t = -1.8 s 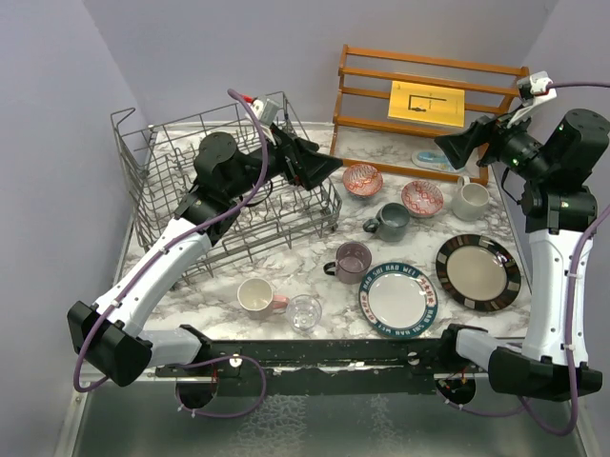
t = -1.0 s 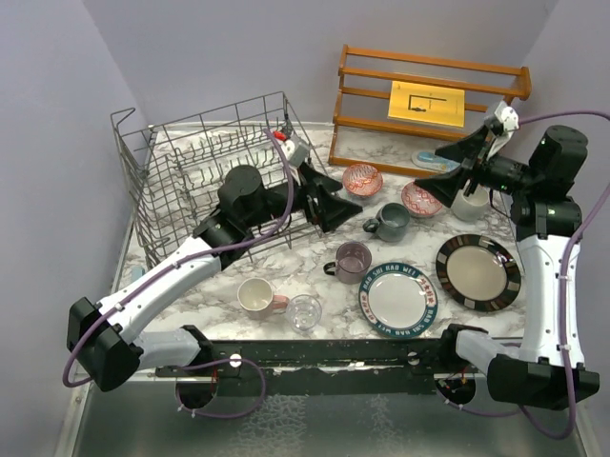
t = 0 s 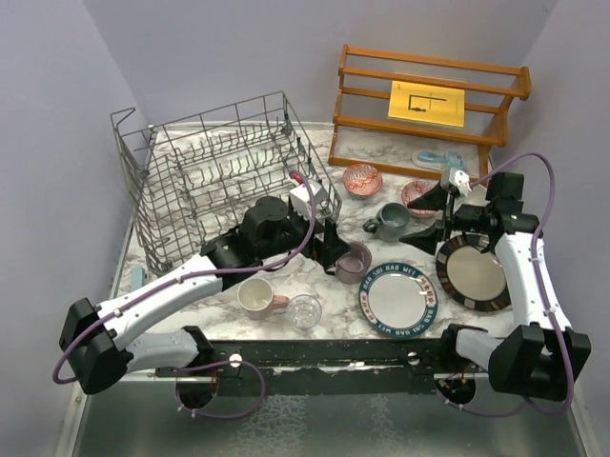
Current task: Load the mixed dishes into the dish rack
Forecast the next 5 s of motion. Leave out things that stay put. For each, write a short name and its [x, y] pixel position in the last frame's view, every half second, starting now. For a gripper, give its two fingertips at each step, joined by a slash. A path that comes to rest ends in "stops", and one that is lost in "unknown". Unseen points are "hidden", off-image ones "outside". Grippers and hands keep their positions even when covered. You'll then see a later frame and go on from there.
clear drinking glass: [304, 312] [304, 312] [304, 312] [304, 312] hidden [346, 221] [359, 192] [374, 163] [382, 162] [390, 160] [395, 158]
robot's left gripper: [327, 229]/[351, 247] [333, 252]/[355, 267] [324, 292]/[339, 302] [317, 311]/[330, 318] [325, 316]/[326, 316] [345, 251]/[347, 252] [356, 185]/[357, 185] [382, 174]/[383, 174] [393, 175]/[394, 175] [396, 177]/[397, 177] [401, 175]/[402, 176]
robot's right gripper: [400, 237]/[408, 205] [391, 247]/[397, 217] [390, 248]/[398, 219] [390, 246]/[399, 217] [390, 247]/[399, 217] [393, 231]/[399, 201] [401, 189]/[400, 181] [406, 164]/[399, 174] [406, 159]/[398, 170] [403, 158]/[395, 168] [401, 158]/[394, 168]

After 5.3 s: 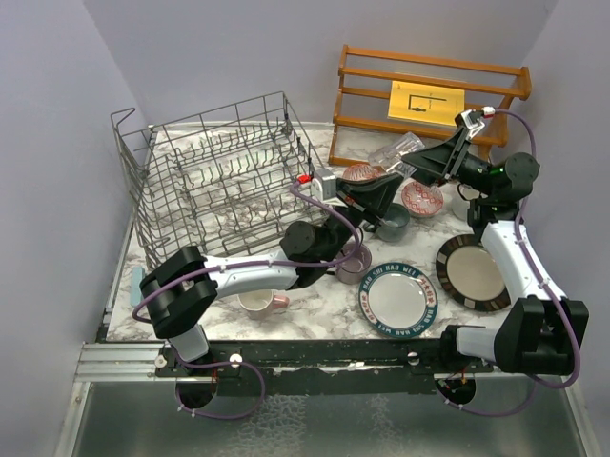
clear drinking glass: [396, 155] [393, 160] [386, 175] [388, 188] [389, 204] [390, 221] [391, 227] [393, 229] [393, 231] [390, 236] [376, 276]
robot's left gripper: [400, 174]/[401, 175] [400, 177]/[401, 178] [381, 200]/[400, 212] [345, 216]/[365, 238] [351, 199]/[368, 226] [366, 204]/[372, 243] [376, 205]/[382, 241] [381, 205]/[386, 241] [382, 219]/[386, 250] [381, 221]/[385, 249] [363, 235]/[363, 235]
robot's right gripper: [401, 157]/[395, 165] [400, 160]/[395, 165] [395, 172]/[392, 173] [391, 200]/[391, 186] [388, 223]/[387, 199] [385, 241]/[383, 216] [384, 244]/[381, 219] [382, 247]/[378, 222] [380, 249]/[376, 223] [379, 251]/[375, 222] [380, 255]/[375, 219]

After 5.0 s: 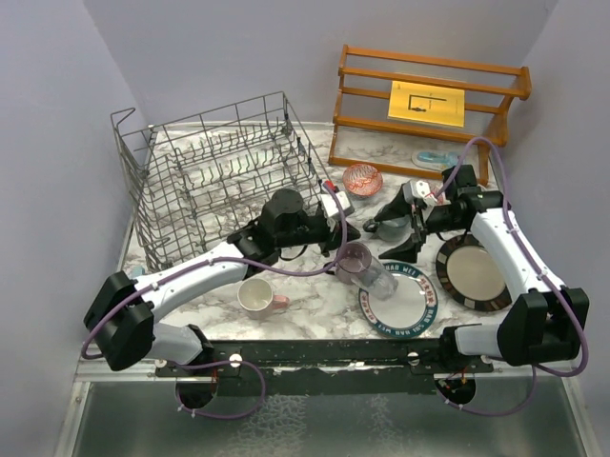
clear drinking glass: [375, 279] [390, 288] [395, 291] [397, 292] [398, 294] [399, 295] [399, 297] [394, 282] [388, 234] [389, 202] [391, 180]
robot's left gripper: [361, 235]/[361, 235] [358, 241]/[358, 242] [367, 263]/[368, 265] [353, 250]/[364, 271] [347, 251]/[358, 272] [346, 251]/[357, 272] [346, 251]/[357, 272] [346, 250]/[357, 271] [338, 223]/[356, 248] [334, 181]/[349, 189] [338, 171]/[349, 160]
robot's right gripper: [379, 255]/[375, 219] [379, 259]/[376, 225] [380, 260]/[378, 226] [391, 264]/[387, 235] [386, 279]/[383, 261] [389, 289]/[387, 276] [389, 288]/[388, 285] [387, 281]/[387, 279] [385, 230]/[385, 228] [398, 180]/[398, 179] [404, 157]/[404, 157]

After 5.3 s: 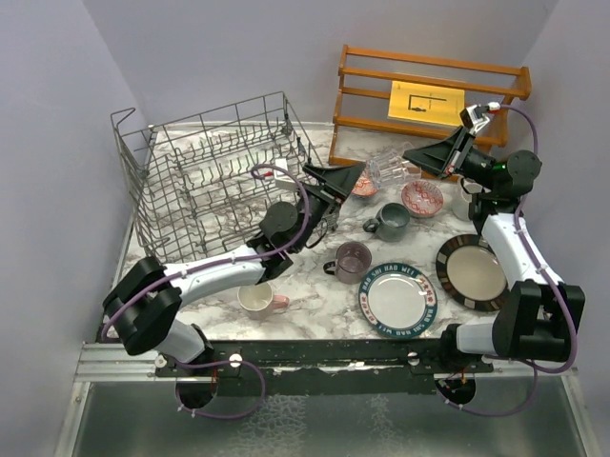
clear drinking glass: [393, 169] [393, 170] [394, 172] [395, 173] [384, 172] [342, 155] [316, 145] hidden hidden hidden hidden
robot's left gripper: [354, 177]/[363, 164] [373, 177]/[380, 160] [380, 173]/[386, 156] [386, 171]/[391, 157] [374, 172]/[381, 159] [341, 161]/[350, 148] [265, 132]/[285, 118] [172, 133]/[197, 123] [150, 151]/[174, 140] [142, 159]/[164, 147] [141, 156]/[163, 144]
robot's right gripper: [405, 152]/[405, 152] [407, 150]/[406, 151] [407, 151]/[406, 153] [406, 154]/[406, 155] [409, 150]/[403, 160] [406, 164]/[405, 165] [400, 196]/[408, 180] stops

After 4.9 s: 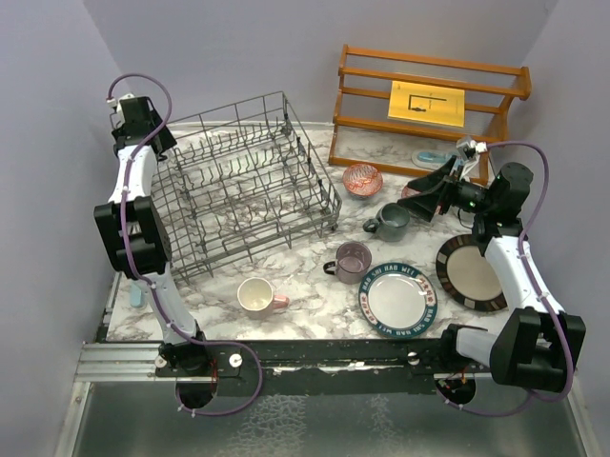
robot's left gripper: [141, 155]/[163, 143] [140, 159]/[161, 147] [137, 158]/[158, 146] [135, 157]/[156, 145] [134, 155]/[155, 142] [134, 155]/[155, 142] [133, 157]/[157, 143] [132, 154]/[155, 140] [131, 132]/[155, 117] [195, 136]/[216, 126] [290, 191]/[307, 198]
robot's right gripper: [399, 200]/[408, 184] [400, 199]/[409, 184] [400, 199]/[409, 184] [401, 199]/[410, 184] [402, 199]/[411, 184] [402, 199]/[412, 183] [403, 198]/[413, 183] [404, 198]/[413, 183] [404, 198]/[414, 183] [404, 203]/[412, 185] [404, 217]/[408, 193]

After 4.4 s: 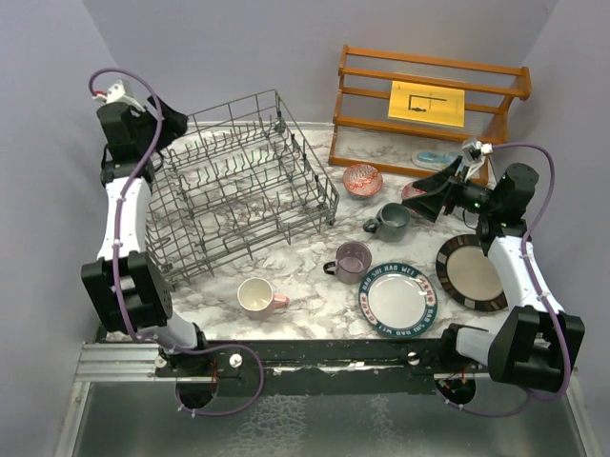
pink mug with cream interior: [260, 298] [260, 298] [260, 298] [260, 298] [260, 298] [260, 298] [262, 296] [264, 294] [270, 289] [283, 283] [324, 240]
robot's left gripper: [165, 129]/[186, 116] [269, 168]/[288, 172] [316, 213]/[329, 222] [329, 218]/[343, 229] [308, 197]/[330, 208] [266, 246]/[289, 247] [240, 283]/[258, 282] [242, 290]/[251, 289] [247, 289]/[248, 289] [262, 283]/[262, 283] [307, 235]/[308, 235]
robot's right gripper: [404, 200]/[413, 183] [405, 210]/[410, 189] [403, 228]/[406, 199] [405, 219]/[413, 187] [388, 250]/[385, 212] [381, 253]/[381, 220] [381, 249]/[382, 217] [381, 249]/[382, 217] [381, 249]/[382, 218] [380, 250]/[381, 220] [384, 241]/[380, 207]

